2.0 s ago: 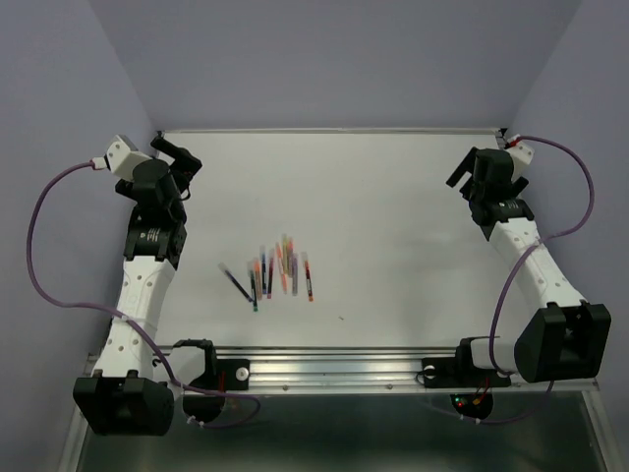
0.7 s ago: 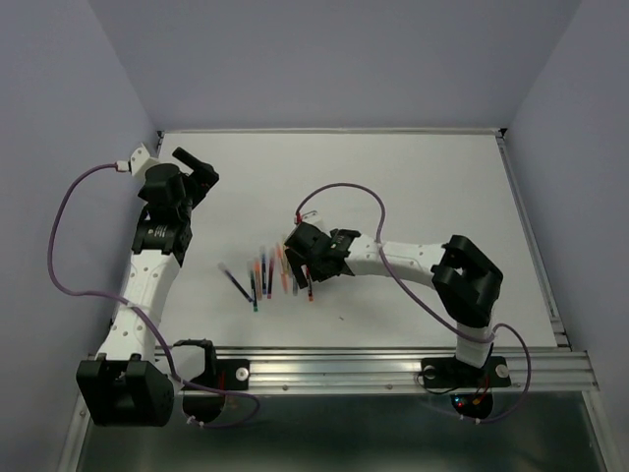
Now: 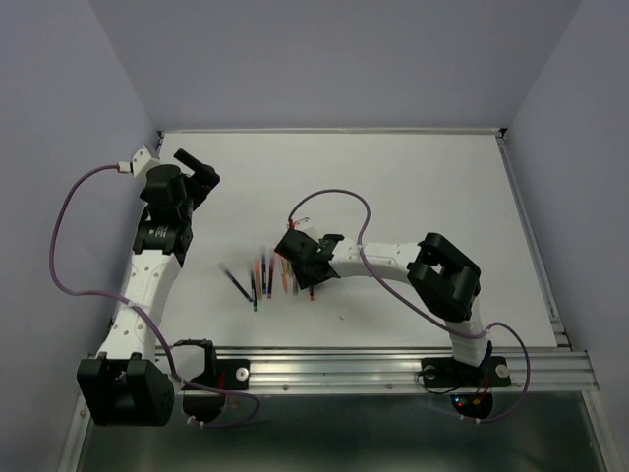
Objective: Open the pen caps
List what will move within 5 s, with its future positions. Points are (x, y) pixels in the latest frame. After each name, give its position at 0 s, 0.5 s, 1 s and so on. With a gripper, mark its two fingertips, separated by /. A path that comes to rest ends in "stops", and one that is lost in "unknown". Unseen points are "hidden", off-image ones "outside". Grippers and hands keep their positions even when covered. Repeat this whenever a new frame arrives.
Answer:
black and orange pen: (310, 280) (312, 279) (331, 239) (336, 221) (330, 220) (329, 219) (329, 218) (338, 248) (360, 254) (392, 231) (395, 232)
clear pen cap: hidden hidden (332, 198) (328, 197) (321, 197) (320, 196) (320, 195) hidden hidden (252, 201) (253, 203)
robot's left gripper: (187, 192)/(210, 168) (192, 191)/(216, 168) (246, 184)/(269, 171) (303, 194)/(321, 188) (314, 191)/(328, 187) (322, 191)/(325, 190) (323, 190)/(326, 189) (304, 155)/(308, 153) (256, 142)/(260, 140) (249, 199)/(253, 197) (248, 202)/(253, 201)
robot's right gripper: (308, 279)/(322, 273) (312, 278)/(313, 277) (340, 248)/(342, 248) (331, 225)/(333, 224) (327, 220)/(329, 219) (326, 218)/(328, 218) (325, 215)/(329, 214) (331, 237)/(332, 237) (362, 242)/(363, 242) (393, 228)/(395, 228) (392, 229)/(401, 229)

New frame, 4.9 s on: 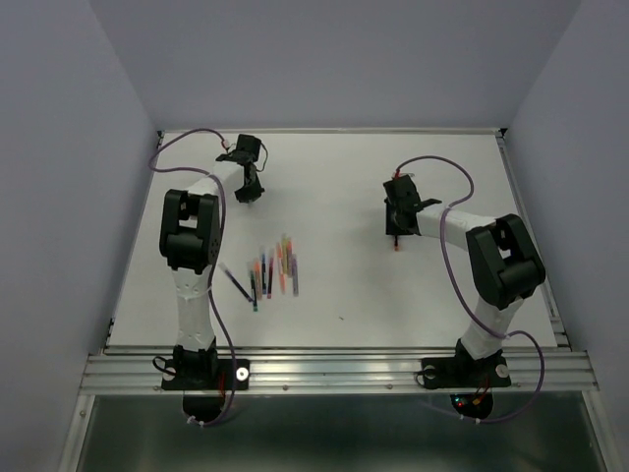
purple highlighter pen: (295, 276) (295, 276) (295, 276) (295, 276) (298, 275) (301, 274) (305, 272) (322, 261) (331, 235) (324, 225) (319, 218)
translucent purple pen cap: (294, 259) (294, 259) (294, 259) hidden hidden hidden hidden hidden hidden hidden (312, 201)
robot's left gripper: (248, 201)/(252, 200) (240, 203)/(260, 197) (225, 179)/(254, 165) (229, 198)/(257, 184) (229, 195)/(258, 182) (228, 194)/(257, 181) (228, 193)/(256, 179) (243, 190)/(270, 178) (290, 196)/(315, 189) (306, 200)/(322, 195) (312, 198)/(320, 195)
robot's right gripper: (393, 229)/(400, 229) (381, 222)/(411, 221) (314, 249)/(343, 235) (290, 273)/(318, 257) (292, 283)/(318, 267) (298, 279)/(309, 274) (304, 276)/(307, 275) (323, 264)/(326, 263) (326, 231)/(329, 230) (319, 222)/(321, 221) (317, 219)/(320, 218)

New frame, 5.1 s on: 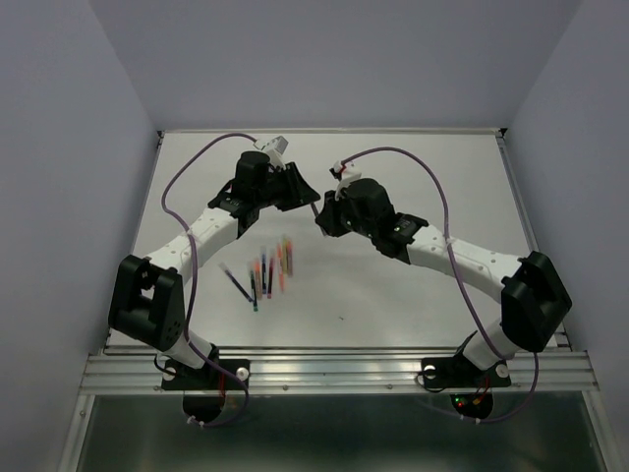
purple highlighter pen: (318, 217) (317, 217) (316, 214) (325, 232) (349, 240) (367, 232) (380, 231) (385, 233) (388, 235) stops
translucent purple pen cap: (312, 201) (312, 200) (311, 198) (307, 185) (261, 170) (246, 192) (245, 203) stops
robot's left gripper: (313, 198)/(320, 196) (317, 196)/(319, 195) (315, 193)/(318, 192) (308, 179)/(310, 178) (253, 151)/(256, 149) (241, 198)/(244, 196) (242, 204)/(245, 202) (243, 204)/(246, 203) (241, 206)/(253, 201) (226, 193)/(254, 180) (213, 188)/(242, 171)
robot's right gripper: (317, 217)/(320, 216) (314, 217)/(322, 214) (315, 214)/(316, 213) (319, 237)/(321, 236) (338, 259)/(340, 259) (366, 231)/(368, 231) (380, 235)/(383, 235) (384, 235)/(391, 235) (381, 233)/(393, 233) (353, 222)/(384, 219) (300, 245)/(330, 235)

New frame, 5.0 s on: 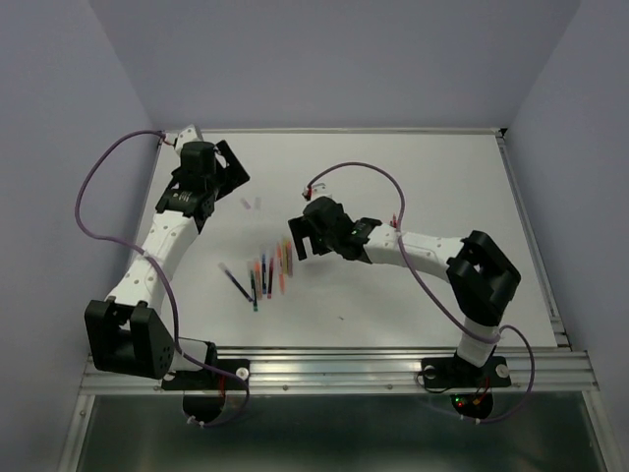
pink highlighter pen: (290, 259) (291, 258) (292, 258) (295, 258) (304, 256) (317, 234) (319, 222) (313, 217) (311, 214) (313, 220) (318, 236)
translucent pink pen cap: (290, 243) hidden hidden hidden hidden (314, 208) (311, 205) (304, 200) (302, 196) (300, 188) (294, 168)
robot's left gripper: (213, 188)/(242, 171) (216, 193)/(244, 177) (217, 193)/(245, 177) (218, 194)/(246, 178) (219, 195)/(247, 179) (249, 194)/(275, 182) (288, 194)/(313, 187) (299, 194)/(313, 189) (306, 190)/(309, 189) (306, 189)/(309, 187) (304, 182)/(307, 181)
robot's right gripper: (300, 245)/(330, 235) (290, 252)/(319, 242) (290, 256)/(319, 245) (296, 260)/(314, 255) (306, 259)/(308, 259) (327, 246)/(330, 245) (311, 223)/(313, 221) (306, 215)/(308, 214) (307, 212)/(309, 211) (302, 212)/(314, 206) (304, 212)/(306, 211)

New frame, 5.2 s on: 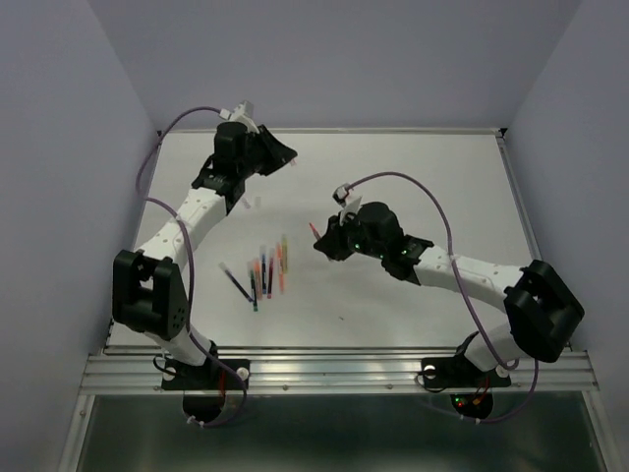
black and orange pen: hidden (395, 232) (395, 232) (395, 232) (403, 233) (411, 233) stops
purple highlighter pen: hidden (391, 237) (391, 237) (391, 237) (397, 238) (405, 238) stops
pink highlighter pen: (320, 242) (343, 249) (374, 225) (376, 228) stops
translucent pink pen cap: (292, 160) (259, 170) (245, 205) (242, 209) stops
robot's left gripper: (291, 153)/(294, 151) (260, 157)/(264, 155) (243, 201)/(246, 199) (240, 211)/(243, 209) (240, 213)/(243, 210) (238, 215)/(245, 210) (233, 213)/(250, 201) (225, 202)/(249, 183) (217, 206)/(242, 186) stops
robot's right gripper: (313, 245)/(314, 244) (343, 246)/(345, 245) (372, 225)/(374, 225) (376, 230)/(384, 229) (364, 218)/(395, 217) (360, 210)/(392, 208) (360, 211)/(391, 208) (319, 235)/(349, 227) (288, 244)/(318, 236) (283, 253)/(313, 244) (295, 253)/(303, 252)

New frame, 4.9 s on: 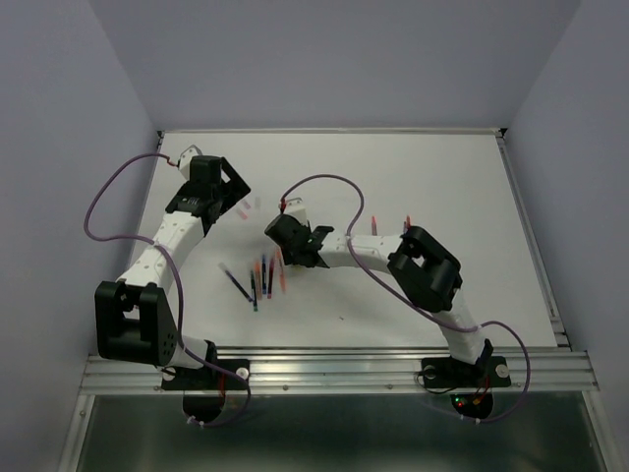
yellow highlighter pen: (291, 255) (300, 253) (321, 233) (312, 223) (312, 219) (313, 218) (315, 219) (327, 229) (348, 244) (384, 224) (388, 230)
translucent yellow pen cap: hidden hidden (313, 218) (303, 206) (304, 202) (306, 202) (307, 199) (303, 185) (266, 169) (253, 210) (249, 216)
robot's left gripper: (218, 207)/(243, 188) (225, 205)/(251, 187) (277, 207)/(302, 195) (295, 204)/(311, 197) (304, 200)/(308, 198) (307, 198)/(309, 197) (307, 198)/(310, 196) (286, 153)/(288, 151) (263, 176)/(265, 174) (247, 209)/(250, 207) (245, 218)/(248, 216)
robot's right gripper: (292, 253)/(304, 250) (303, 254)/(305, 253) (318, 234)/(320, 233) (310, 221)/(311, 220) (309, 217)/(311, 217) (305, 219)/(314, 215) (307, 214)/(307, 214) (316, 259)/(317, 259) (353, 232)/(354, 232) (384, 222)/(386, 222) (385, 225)/(394, 225)

